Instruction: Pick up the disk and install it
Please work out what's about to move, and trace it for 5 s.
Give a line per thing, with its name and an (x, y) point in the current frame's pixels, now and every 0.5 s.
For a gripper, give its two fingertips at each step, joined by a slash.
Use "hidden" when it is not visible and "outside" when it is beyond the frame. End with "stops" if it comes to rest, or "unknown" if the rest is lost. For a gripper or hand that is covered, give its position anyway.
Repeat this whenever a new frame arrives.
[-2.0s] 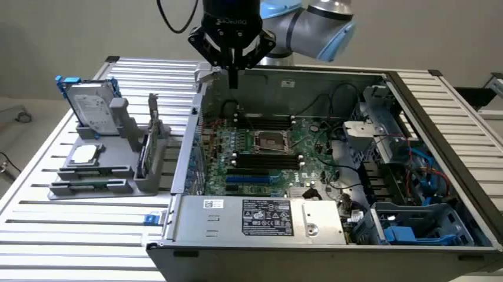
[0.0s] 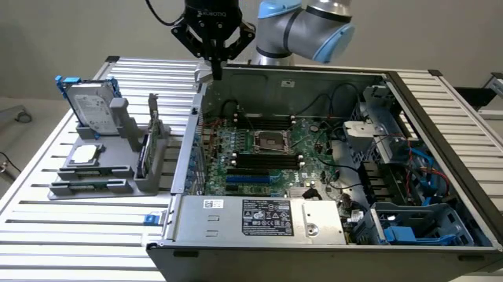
gripper: (217, 76)/(216, 76) (204, 73)/(204, 73) (192, 71)/(191, 71) (179, 70)/(179, 70) (167, 69)/(166, 69) (154, 68)/(154, 68) (142, 67)/(141, 66) (129, 65)/(129, 65) (117, 63)/(117, 63) (107, 61)/(106, 61) (96, 59)/(96, 59)

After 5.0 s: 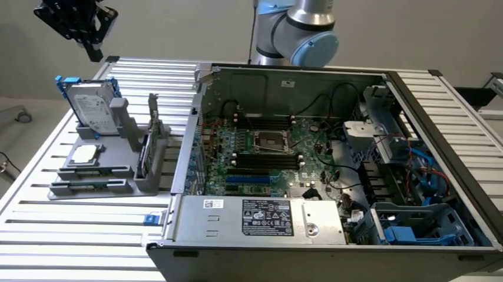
gripper: (96, 59)/(96, 59) (89, 57)/(89, 56) (84, 54)/(84, 54) (81, 53)/(81, 53) (75, 52)/(75, 52) (69, 52)/(69, 52) (66, 52)/(66, 52) stops

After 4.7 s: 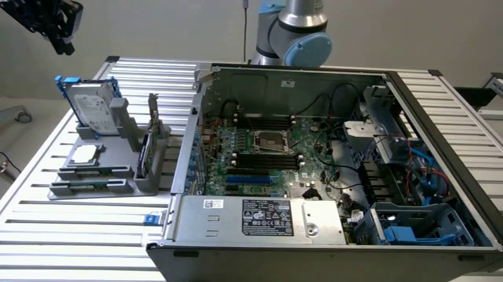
gripper: (70, 52)/(63, 52) (70, 54)/(63, 53) (71, 56)/(63, 56) (71, 57)/(64, 58) (72, 58)/(64, 59) (72, 59)/(64, 60) (72, 60)/(64, 61) (72, 61)/(64, 62) stops

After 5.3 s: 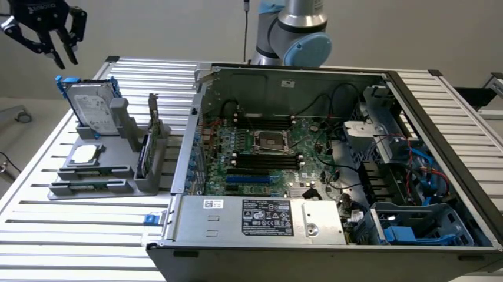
gripper: (72, 63)/(63, 66) (76, 62)/(59, 68) (75, 62)/(60, 70) (75, 63)/(60, 71) (75, 64)/(61, 72) (74, 65)/(62, 74) (74, 67)/(64, 75) (74, 68)/(65, 77) stops

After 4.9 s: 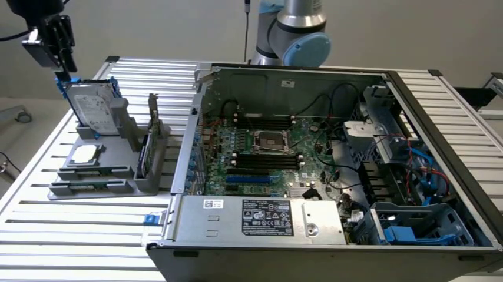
gripper: (71, 71)/(66, 80) (69, 73)/(64, 82) (69, 75)/(64, 84) (73, 77)/(68, 86) (75, 80)/(71, 89) (77, 83)/(72, 92) (78, 83)/(74, 92) (79, 83)/(74, 93) stops

